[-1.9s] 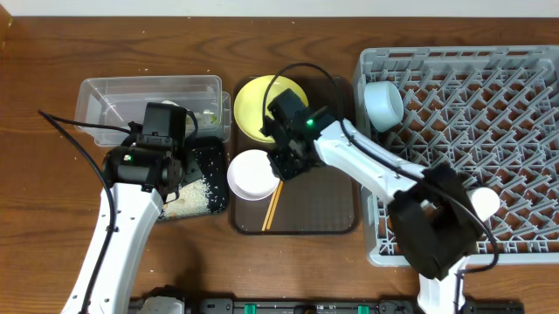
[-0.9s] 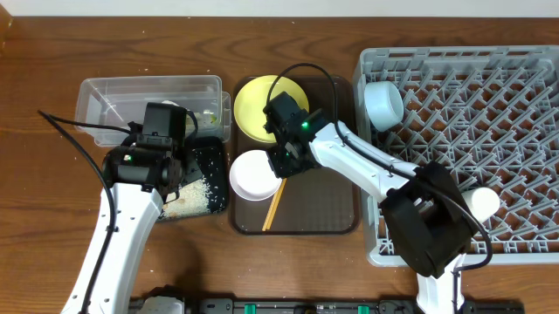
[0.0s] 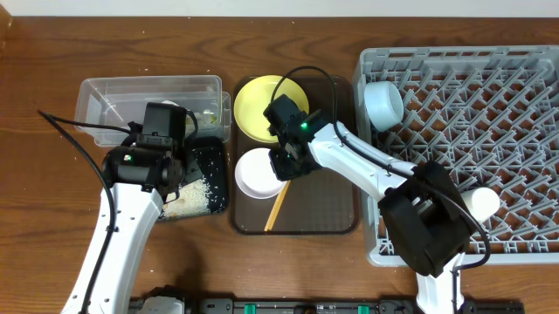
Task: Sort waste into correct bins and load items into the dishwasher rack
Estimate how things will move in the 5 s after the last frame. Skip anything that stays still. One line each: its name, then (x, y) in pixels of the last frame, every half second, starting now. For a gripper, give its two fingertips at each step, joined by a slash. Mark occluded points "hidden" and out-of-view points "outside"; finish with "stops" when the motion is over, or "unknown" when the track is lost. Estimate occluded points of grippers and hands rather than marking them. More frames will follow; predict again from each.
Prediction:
pale pink bowl: (261, 173) (268, 175) (356, 60) hidden (475, 72) (461, 75) hidden hidden (429, 99) stops
wooden chopstick: (287, 185) (300, 187) (300, 187) (300, 187) (300, 187) (300, 187) (300, 187) (300, 187) (300, 187) (300, 187) (315, 184)
robot's right gripper: (283, 172)/(287, 171) (291, 168)/(291, 168) (400, 53)/(400, 53) (513, 55)/(513, 55) (490, 71)/(490, 71) (468, 84)/(468, 84) (409, 107)/(441, 105) (347, 105)/(378, 102) (301, 170)/(322, 168) (298, 185)/(317, 183) (311, 183)/(317, 183)

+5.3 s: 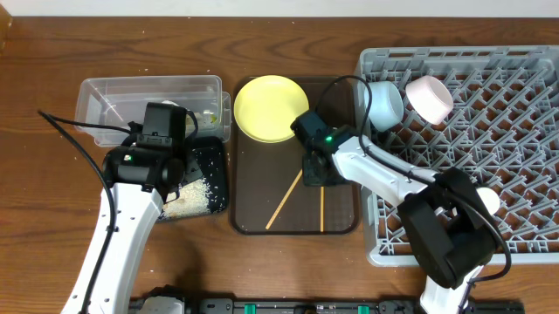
wooden chopstick: (322, 182) (346, 168) (382, 165) (382, 181) (377, 188) stops
wooden chopstick: (293, 187) (293, 187) (293, 187) (293, 187) (293, 187) (293, 187) (293, 184) (328, 160) (372, 162) (389, 195) (387, 222)
robot's right gripper: (322, 177)/(322, 177) (338, 155)/(338, 155) (388, 157)/(388, 157) (375, 167)/(389, 166) (333, 132)/(353, 128) (284, 181)/(303, 178) (293, 188)/(295, 187) (330, 162)/(330, 162) (390, 156)/(390, 156) (385, 165)/(395, 165) (338, 107)/(358, 104)

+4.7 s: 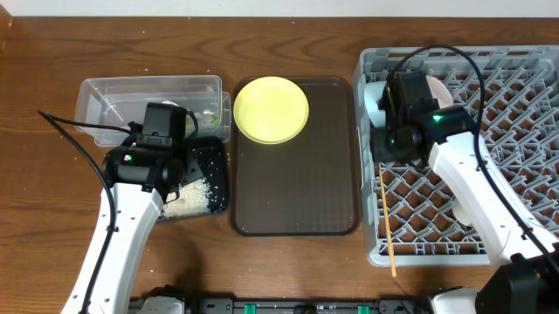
yellow plate: (271, 110) (271, 110) (271, 110) (271, 110) (281, 111) (306, 113) (332, 116) (394, 132) (424, 147) (421, 150) (418, 152)
robot's left gripper: (162, 179)/(187, 167) (162, 179)/(187, 167) (162, 179)/(187, 168) (162, 179)/(187, 168) (162, 179)/(187, 168) (162, 180)/(187, 168) (162, 180)/(187, 168) (162, 179)/(187, 168) (162, 179)/(187, 168) (160, 179)/(189, 167) (172, 178)/(208, 171)
robot's right gripper: (373, 147)/(390, 146) (313, 112)/(329, 108) (306, 122)/(321, 117) (297, 108)/(313, 104) (300, 128)/(310, 127) (312, 131)/(312, 131) (380, 104)/(380, 104) (483, 126)/(483, 126) (461, 125)/(463, 125) (414, 113)/(456, 108) (429, 127)/(476, 133)

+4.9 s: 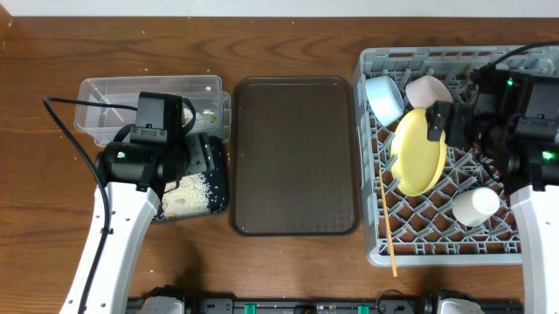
robot's left gripper: (170, 161)/(206, 153) (171, 190)/(208, 184) (160, 202)/(203, 198) (159, 202)/(203, 198) (159, 202)/(203, 198) (159, 202)/(203, 198) (159, 202)/(204, 198) (159, 202)/(204, 198) (159, 202)/(204, 198) (158, 198)/(203, 195) (158, 174)/(202, 175)
robot's right gripper: (427, 113)/(476, 117) (436, 144)/(486, 151) (431, 180)/(482, 186) (430, 184)/(480, 189) (434, 167)/(488, 168) (424, 168)/(482, 162) (408, 180)/(458, 176) stops

